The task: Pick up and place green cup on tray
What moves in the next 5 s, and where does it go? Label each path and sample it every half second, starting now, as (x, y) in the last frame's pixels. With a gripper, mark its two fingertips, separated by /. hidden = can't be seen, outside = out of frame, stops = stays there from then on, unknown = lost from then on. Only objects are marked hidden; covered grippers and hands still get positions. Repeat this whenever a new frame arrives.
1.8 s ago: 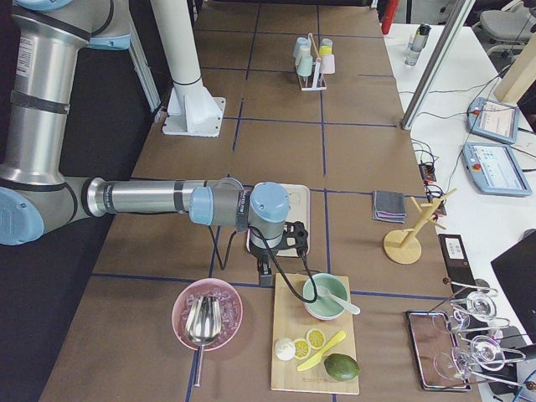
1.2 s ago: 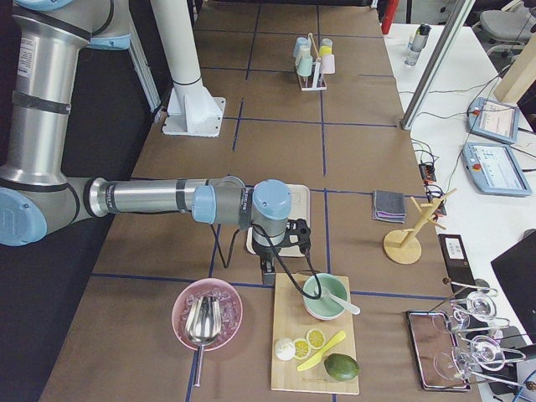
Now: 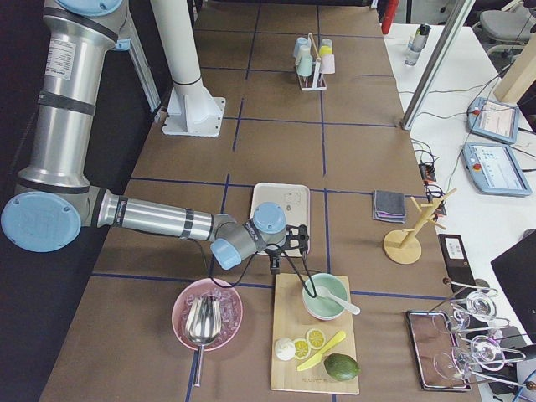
cream rectangular tray: (279, 219) (279, 219) (279, 218) (279, 214) (280, 210) (286, 190) (294, 159) (290, 142) (287, 125) (285, 120) (284, 120)
robot's right gripper: (276, 244)/(276, 268) (274, 245)/(274, 263) (273, 248)/(273, 264) (274, 252)/(274, 258) (275, 249)/(275, 250) (284, 222)/(284, 223) (295, 182)/(295, 184) (292, 148)/(292, 149) (284, 140)/(284, 141) (280, 139)/(280, 140) (280, 137)/(279, 143)

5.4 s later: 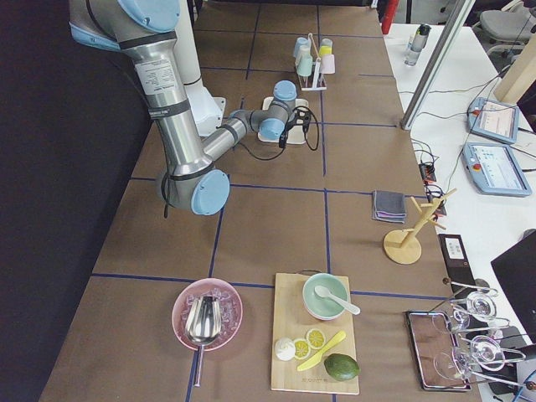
robot's left gripper: outside/(293, 5) outside/(293, 5) outside/(293, 5) outside/(293, 5) outside/(293, 5) outside/(294, 5) outside/(305, 2) outside/(311, 1) (330, 4)/(319, 10) (336, 18)/(321, 25) (332, 23)/(315, 31)
robot's right gripper: (287, 132)/(284, 148) (305, 143)/(304, 160) (304, 180)/(309, 199) (285, 223)/(291, 248) (261, 250)/(263, 279) stops

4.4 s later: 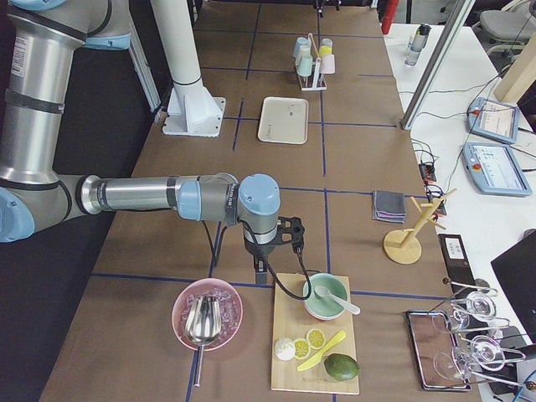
robot's left gripper: (335, 17)/(321, 24) (333, 24)/(315, 31) (326, 24)/(309, 29) (321, 31)/(308, 29) (315, 44)/(304, 39) (311, 55)/(300, 49) (308, 63)/(298, 57) (308, 66)/(298, 60) (308, 70)/(297, 64) (309, 76)/(298, 71) (309, 77)/(299, 72)

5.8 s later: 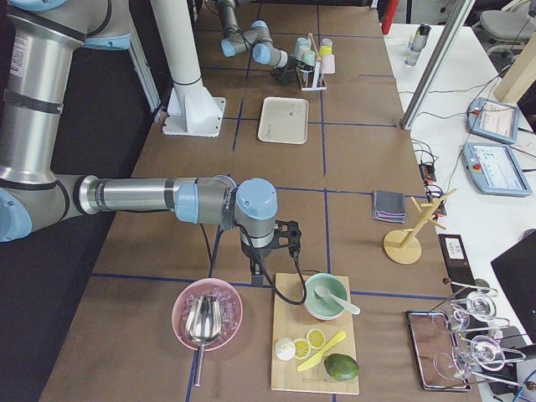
pale green cup: (307, 61) (306, 49) (306, 36) (304, 28) (302, 35) (300, 42) (299, 51) (302, 71) (301, 87) (296, 98) (294, 102)
robot's left gripper: (311, 73)/(303, 69) (313, 64)/(305, 61) (311, 49)/(303, 47) (308, 39)/(298, 41) (302, 37)/(290, 47) (301, 39)/(289, 51) (305, 54)/(295, 62) (309, 76)/(300, 82) (303, 96)/(295, 102) (300, 104)/(291, 111) (297, 108)/(287, 115)

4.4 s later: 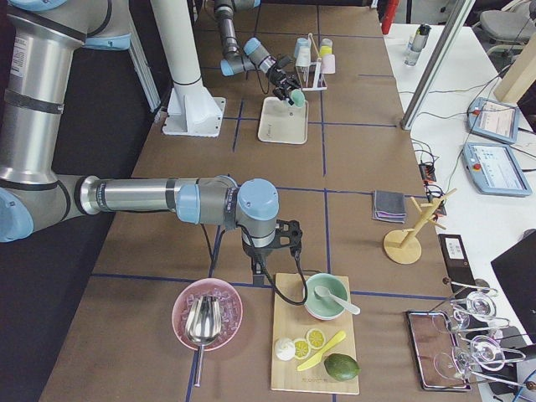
pale green cup: (296, 98) (295, 102) (293, 106) (293, 108) (294, 111) stops
robot's left gripper: (300, 103)/(291, 111) (297, 107)/(288, 115) (296, 108)/(286, 115) (296, 107)/(286, 115) (296, 105)/(285, 113) (296, 90)/(283, 98) (304, 78)/(289, 87) (312, 44)/(295, 56) (321, 25)/(304, 35) (331, 12)/(317, 20) (315, 0)/(307, 8)

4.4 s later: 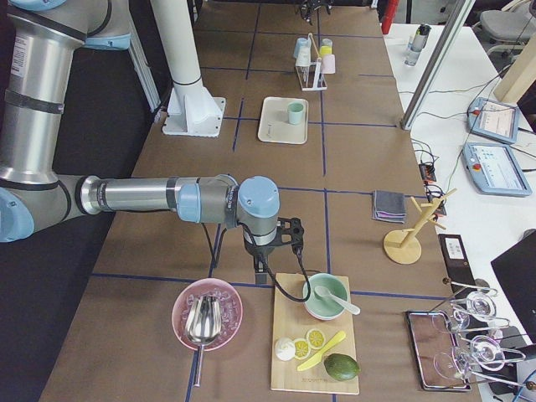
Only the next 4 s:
robot's left gripper: (331, 14)/(316, 22) (317, 1)/(309, 8) (295, 2)/(292, 10) outside/(288, 6) stops

